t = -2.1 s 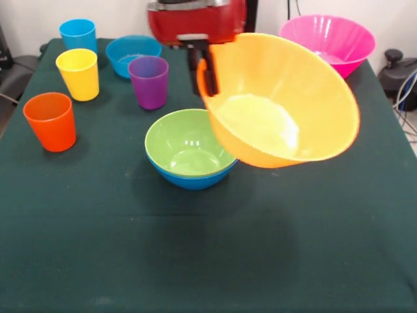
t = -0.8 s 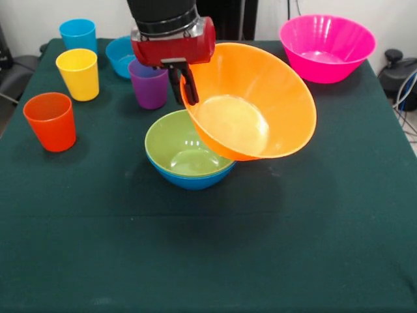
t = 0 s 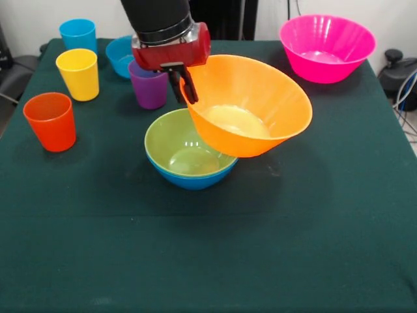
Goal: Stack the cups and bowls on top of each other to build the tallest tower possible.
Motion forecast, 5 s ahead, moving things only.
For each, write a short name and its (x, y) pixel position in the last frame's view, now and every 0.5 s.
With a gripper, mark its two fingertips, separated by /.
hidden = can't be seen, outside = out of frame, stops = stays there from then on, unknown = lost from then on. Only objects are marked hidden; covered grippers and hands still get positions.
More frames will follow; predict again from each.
large orange bowl: (246, 106) (217, 113) (193, 120) (184, 126) (194, 129) (205, 128) (210, 127) (213, 129) (207, 129) (202, 130) (201, 131)
gripper: (190, 102)/(190, 102) (167, 101)/(167, 101) (142, 108)/(142, 108) (123, 123)/(123, 123) (136, 130)/(136, 130) (149, 132)/(149, 132) (156, 126)/(156, 126) (158, 128)/(158, 128) (164, 132)/(163, 132) (175, 137)/(148, 142) (178, 139)/(151, 144)

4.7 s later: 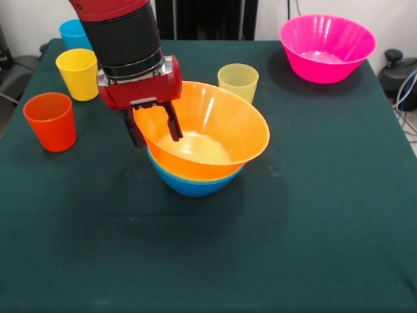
large orange bowl: (201, 130) (201, 131) (193, 134) stops
gripper: (176, 139)/(148, 144) (178, 138)/(150, 143) (162, 113)/(132, 117) (130, 80)/(96, 83) (124, 79)/(87, 82) (154, 90)/(117, 93) (190, 73)/(154, 79) (149, 47)/(115, 52) (120, 44)/(88, 48) (111, 53)/(79, 56) (101, 67)/(69, 68)

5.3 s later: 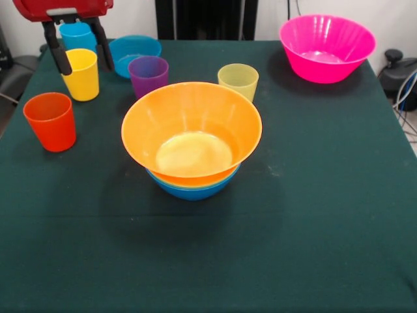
gripper: (106, 70)/(75, 72) (107, 74)/(77, 76) (108, 74)/(78, 76) (108, 74)/(78, 76) (103, 75)/(74, 77) (101, 87)/(73, 89) (93, 93)/(67, 94) (96, 98)/(70, 100) (98, 101)/(74, 103) (97, 101)/(73, 102) (89, 98)/(65, 99)

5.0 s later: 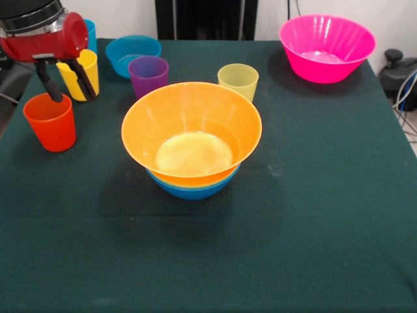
gripper: (90, 98)/(66, 99) (83, 98)/(60, 99) (89, 105)/(67, 106) (94, 112)/(73, 113) (95, 113)/(74, 114) (95, 113)/(74, 114) (94, 112)/(73, 114) (68, 109)/(47, 109) (26, 117)/(5, 116) (11, 126)/outside (23, 136)/outside

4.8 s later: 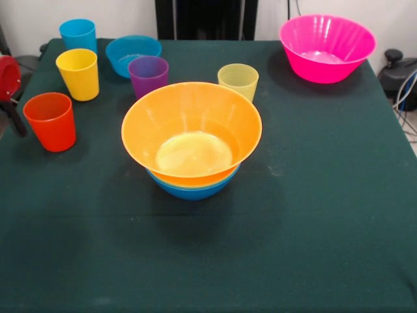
gripper: (19, 135)/outside (37, 135)/(9, 133) (49, 131)/(20, 131) (68, 111)/(40, 112) (85, 108)/(59, 109) (96, 110)/(70, 111) (94, 109)/(69, 110) (80, 105)/(56, 106) (77, 107)/(52, 107) (73, 111)/(48, 111) (78, 108)/(54, 108)

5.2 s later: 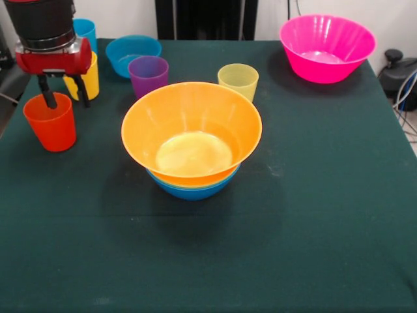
red-orange cup: (51, 122) (55, 121) (60, 120) (61, 121) (61, 121) (59, 122) (53, 124) (44, 124) (37, 123) (38, 124) (34, 114)
gripper: (84, 107)/(60, 107) (104, 106)/(81, 107) (109, 105)/(86, 106) (105, 103)/(82, 103) (105, 103)/(82, 103) (98, 108)/(75, 107) (76, 117)/(54, 116) (68, 122)/(45, 120) (59, 124)/(59, 124) (62, 126)/(62, 126) (58, 121)/(58, 121)

